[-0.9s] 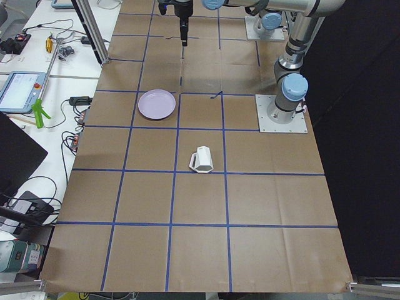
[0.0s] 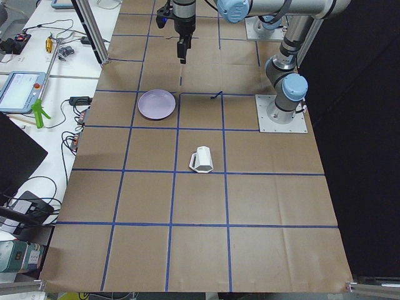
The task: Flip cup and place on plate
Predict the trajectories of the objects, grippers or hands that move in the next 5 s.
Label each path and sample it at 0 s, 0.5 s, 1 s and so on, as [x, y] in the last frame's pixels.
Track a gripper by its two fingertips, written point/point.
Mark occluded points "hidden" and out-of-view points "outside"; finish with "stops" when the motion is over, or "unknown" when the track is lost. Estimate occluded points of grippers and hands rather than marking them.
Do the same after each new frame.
white faceted cup: [201, 160] [201, 160] [201, 160] [201, 160] [201, 160] [201, 160] [200, 160] [199, 159] [195, 153] [181, 130] [168, 109]
black robot gripper: [183, 64]/[183, 61] [186, 100]/[186, 96] [189, 136]/[189, 131] [192, 145]/[192, 140] [196, 151]/[195, 145] [199, 156]/[198, 150] [200, 155]/[200, 150] [201, 153]/[201, 149] [198, 148]/[198, 145] [180, 130]/[180, 127] [165, 113]/[165, 110]

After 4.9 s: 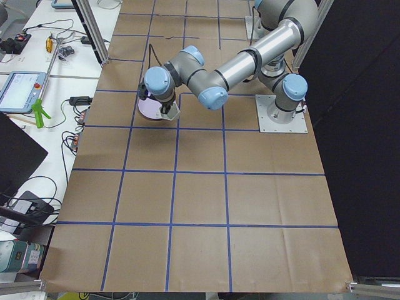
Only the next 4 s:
white faceted cup: [169, 110] [165, 105] [162, 100] stops
black robot gripper: [165, 114]/[165, 111] [164, 105]/[164, 102] [164, 96]/[164, 94] [164, 90]/[164, 87] [164, 86]/[163, 83] [167, 77]/[167, 73] [176, 59]/[176, 56] [180, 51]/[180, 49] [182, 49]/[182, 47]

